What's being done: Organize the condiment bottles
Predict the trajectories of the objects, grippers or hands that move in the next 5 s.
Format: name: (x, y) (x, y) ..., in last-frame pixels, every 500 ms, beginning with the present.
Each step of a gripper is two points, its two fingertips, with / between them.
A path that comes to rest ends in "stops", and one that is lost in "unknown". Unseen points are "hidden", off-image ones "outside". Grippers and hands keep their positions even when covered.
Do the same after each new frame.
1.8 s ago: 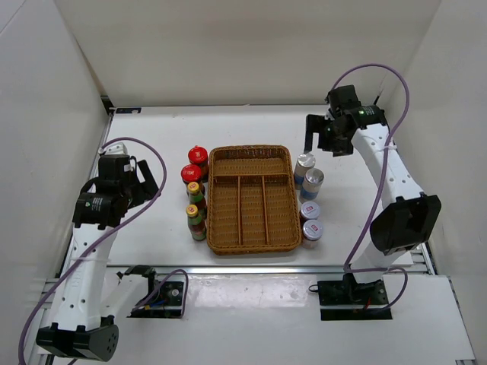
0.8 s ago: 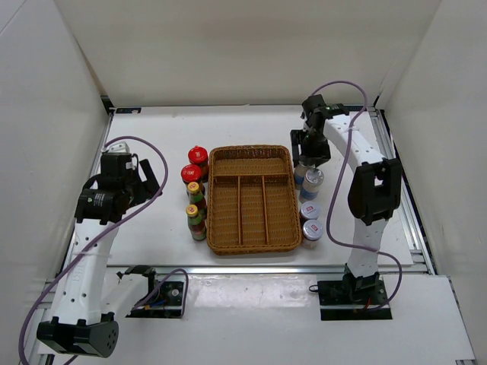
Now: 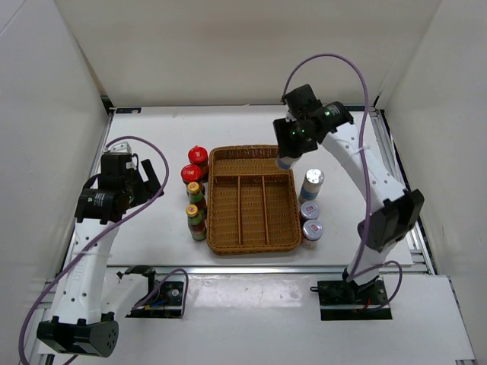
tall silver-lidded shaker with blue label: (288, 153) (282, 195) stops
tall silver-lidded shaker with blue label: (311, 186) (311, 186) (311, 186) (311, 186) (314, 171) (316, 177) (297, 202) (285, 219) stops
robot's right gripper: (282, 155)/(299, 152) (275, 196)/(293, 190) (287, 160)/(316, 157) (303, 184)/(329, 183) (308, 177)/(326, 178) (314, 177)/(334, 178) (286, 211)/(303, 207) (285, 228)/(302, 222) (280, 208)/(309, 202) (310, 201)/(339, 206) (300, 214)/(326, 218)

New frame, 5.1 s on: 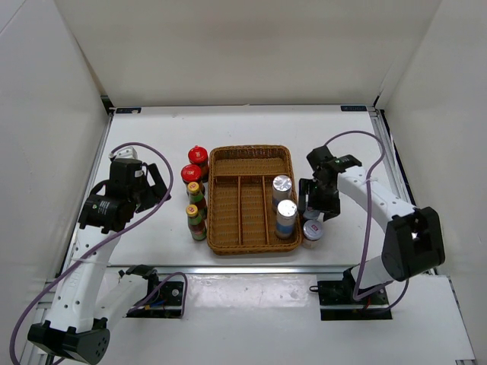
short white-lidded jar: (310, 214) (315, 205) (317, 204) (317, 204) (318, 194) (286, 149) (264, 156) (253, 188) (253, 192) stops
robot's right gripper: (301, 216)/(323, 219) (322, 202)/(323, 202) (309, 187)/(336, 191) (307, 204)/(331, 208) (310, 202)/(328, 204) (297, 138)/(317, 140) (236, 176)/(252, 166) (249, 193)/(264, 185) (245, 192)/(267, 181) (292, 137)/(322, 138) (304, 207)/(331, 216)

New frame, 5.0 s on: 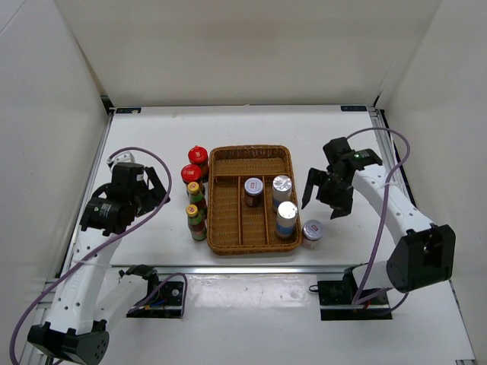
short white-lidded jar: (311, 233) (314, 235) (316, 236) (313, 234) (292, 222) (272, 209) (255, 205) (255, 218) stops
robot's left gripper: (138, 207)/(164, 195) (139, 210)/(165, 197) (140, 210)/(165, 197) (140, 210)/(165, 197) (141, 212)/(166, 200) (141, 213)/(166, 200) (142, 215)/(166, 201) (142, 215)/(167, 202) (142, 215)/(167, 202) (138, 214)/(163, 202) (165, 202)/(188, 200)
robot's right gripper: (304, 207)/(331, 216) (303, 222)/(328, 232) (307, 230)/(329, 238) (306, 239)/(324, 247) (319, 192)/(338, 199) (265, 175)/(284, 172) (242, 215)/(258, 204) (248, 226)/(263, 215) (252, 232)/(267, 221) (232, 211)/(255, 197) (254, 112)/(282, 109)

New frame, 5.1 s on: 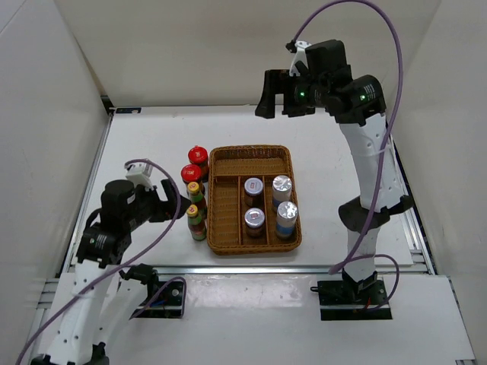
yellow-capped sauce bottle with green label: (196, 223) (196, 223) (196, 223) (195, 223) (197, 196) (206, 187) (216, 180) (220, 184) stops
robot's left gripper: (167, 202)/(190, 201) (185, 203)/(206, 206) (186, 207)/(205, 210) (188, 206)/(197, 207) (187, 181)/(198, 182) (207, 160)/(217, 162) (213, 157)/(224, 157) (215, 168)/(225, 168) (208, 165)/(233, 165) (180, 163)/(207, 162) (185, 189)/(210, 188)
robot's right gripper: (256, 112)/(283, 109) (268, 111)/(291, 112) (269, 117)/(291, 120) (270, 127)/(292, 129) (272, 129)/(295, 132) (273, 131)/(296, 134) (278, 136)/(302, 138) (279, 137)/(302, 139) (278, 138)/(302, 141) stops

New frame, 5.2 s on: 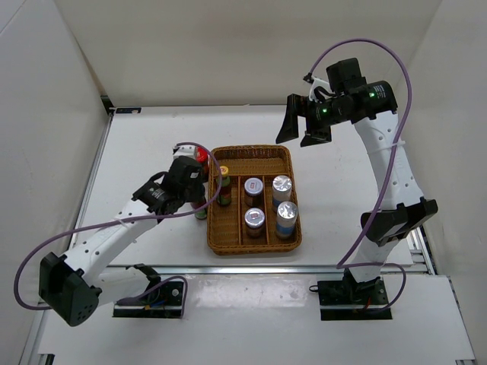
yellow-capped sauce bottle with green label: (198, 202) (199, 194) (206, 191) (216, 210) (221, 215) (224, 212) stops
red-lidded dark sauce jar: (199, 163) (199, 163) (199, 163) (199, 163) hidden hidden (199, 163) (199, 163) (199, 160) (207, 130) (233, 129)
robot's left gripper: (191, 190)/(202, 190) (183, 174)/(195, 174) (194, 187)/(205, 188) (206, 198)/(217, 199) (202, 197)/(228, 199) (205, 155)/(233, 157) (170, 141)/(196, 138) (186, 152)/(210, 151) (190, 154)/(208, 153) (189, 117)/(208, 116) (246, 116)/(265, 119)

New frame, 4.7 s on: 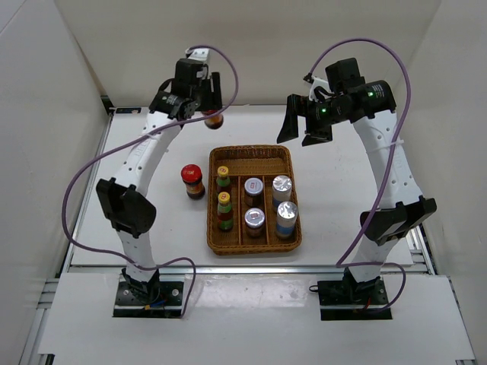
red-lidded dark sauce jar: (212, 113) (246, 138) (267, 155) stops
red-lidded dark sauce jar: (193, 182) (193, 182) (193, 182) (193, 182) (193, 182) (193, 182) (199, 161) (203, 150) stops
robot's left gripper: (201, 101)/(221, 101) (258, 131)/(275, 135) (259, 144)/(276, 148) (245, 128)/(268, 134) (166, 151)/(193, 151) (177, 182)/(201, 181) (191, 164)/(191, 164) (182, 136)/(201, 134) (199, 127)/(221, 125) (193, 140)/(214, 137) (197, 144)/(214, 141)
robot's right gripper: (278, 140)/(302, 143) (283, 140)/(307, 142) (287, 137)/(313, 139) (288, 137)/(314, 138) (287, 137)/(313, 138) (285, 137)/(310, 139) (285, 137)/(310, 139) (285, 137)/(310, 139) (288, 137)/(314, 139) (300, 142)/(328, 142) (314, 147)/(343, 153)

